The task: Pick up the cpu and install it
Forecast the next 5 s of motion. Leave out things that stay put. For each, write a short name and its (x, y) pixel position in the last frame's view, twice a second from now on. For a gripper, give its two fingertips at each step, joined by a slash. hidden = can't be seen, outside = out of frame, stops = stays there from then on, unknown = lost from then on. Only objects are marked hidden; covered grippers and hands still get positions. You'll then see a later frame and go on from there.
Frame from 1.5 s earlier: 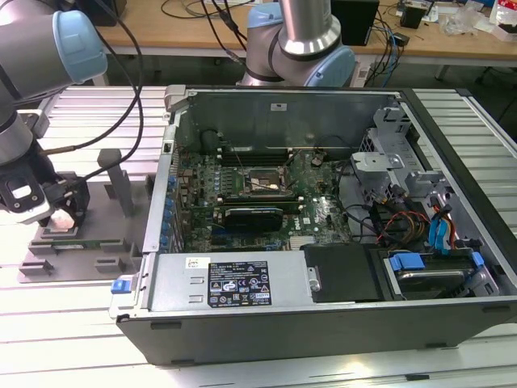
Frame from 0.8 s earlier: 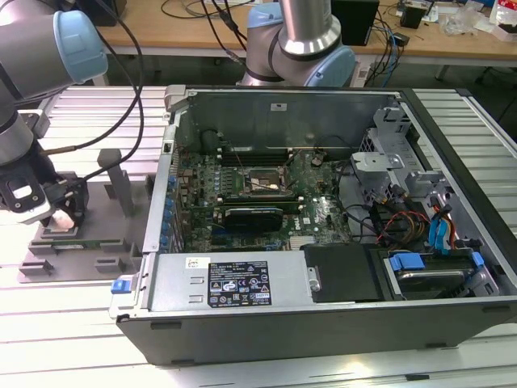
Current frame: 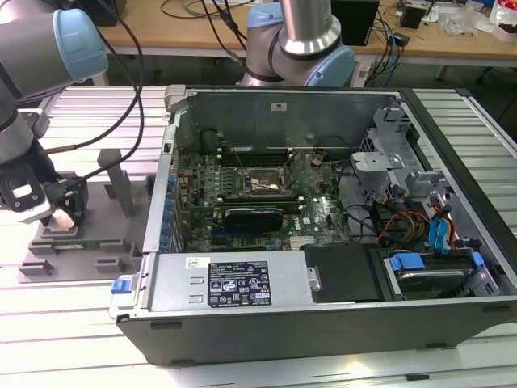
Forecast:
silver square CPU: (61, 221) (59, 218) (57, 215) (52, 209) (47, 202) (43, 196) (40, 191) (36, 186) (33, 181) (30, 176) (26, 169)
gripper: (83, 224)/(57, 225) (81, 221)/(55, 222) (80, 219)/(54, 221) (76, 212)/(49, 214) (73, 207)/(45, 208) (69, 200)/(40, 201) (66, 195)/(37, 196) (63, 190)/(34, 191) (60, 184)/(30, 186) (58, 180)/(27, 182) (55, 175)/(23, 176)

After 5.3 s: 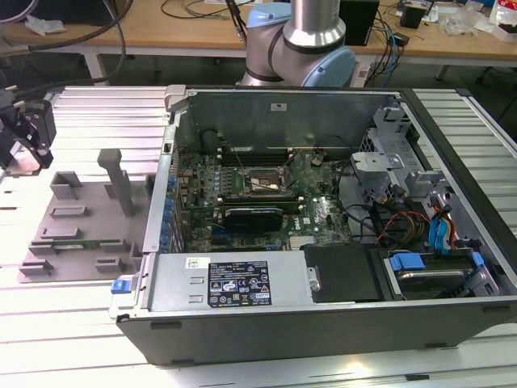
silver square CPU: (23, 165) (20, 161) (17, 156) (14, 150) (10, 145) (6, 138) (2, 133) (1, 125) (0, 117) (0, 114) (7, 113)
gripper: (52, 170)/(20, 171) (49, 166)/(17, 167) (47, 162)/(14, 163) (43, 155)/(10, 157) (41, 152)/(7, 153) (37, 146)/(3, 147) (33, 140)/outside (29, 134)/outside (24, 125)/outside (22, 122)/outside (34, 122)/outside

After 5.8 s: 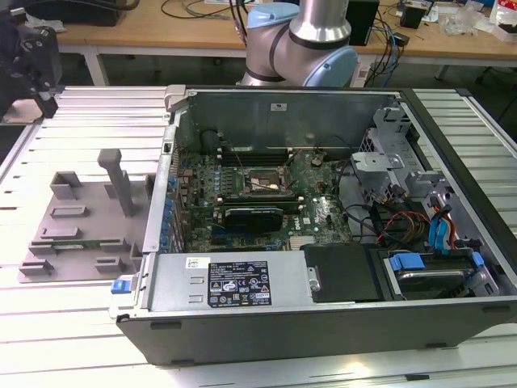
silver square CPU: (21, 112) (36, 112) (51, 112) (64, 112) (76, 112) (92, 112) (113, 112) (129, 112) (148, 111) (171, 111) (190, 111)
gripper: (55, 122)/(18, 123) (67, 122)/(31, 123) (79, 122)/(43, 123) (94, 121)/(58, 122) (106, 121)/(71, 122) (117, 121)/(81, 122) (136, 121)/(100, 122) (152, 120)/(117, 122) (169, 120)/(134, 121) (189, 120)/(155, 121) (212, 120)/(178, 121)

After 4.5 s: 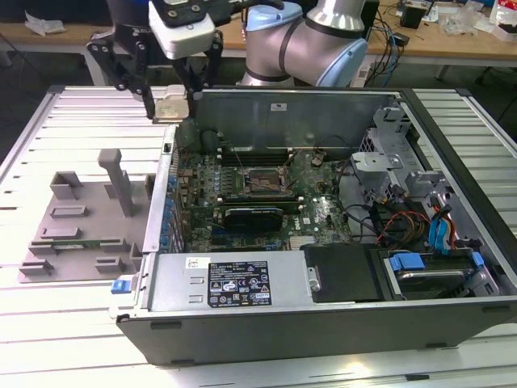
silver square CPU: (171, 111) (190, 111) (206, 112) (218, 113) (229, 115) (241, 117) (250, 120) (251, 123) (252, 127) (254, 130) (257, 132)
gripper: (189, 120)/(155, 121) (212, 120)/(178, 121) (232, 119)/(198, 120) (247, 119)/(214, 120) (265, 122)/(232, 123) (266, 123)/(233, 124) (268, 127)/(235, 128) (269, 131)/(237, 132) (269, 134)/(238, 135) (269, 135)/(238, 136) (272, 138)/(242, 139)

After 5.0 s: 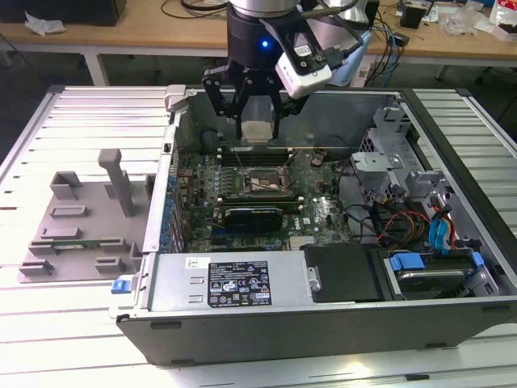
silver square CPU: (257, 132) (264, 135) (268, 137) (266, 136) (265, 137) (263, 139) (260, 141) (260, 144) stops
gripper: (272, 138)/(242, 139) (277, 140)/(247, 141) (282, 143)/(253, 144) (281, 143)/(253, 143) (279, 142)/(251, 143) (275, 145)/(248, 145) (273, 146)/(246, 146) (272, 149)/(246, 150) stops

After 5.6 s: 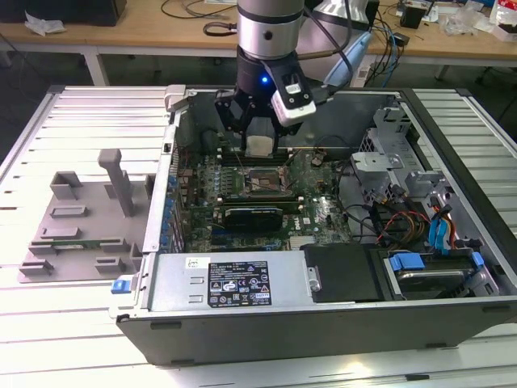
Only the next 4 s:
gripper: (273, 151)/(247, 150) (273, 152)/(247, 149) (274, 154)/(248, 149) (274, 156)/(250, 148) (274, 157)/(251, 147) (273, 159)/(253, 147) (273, 161)/(255, 147) stops

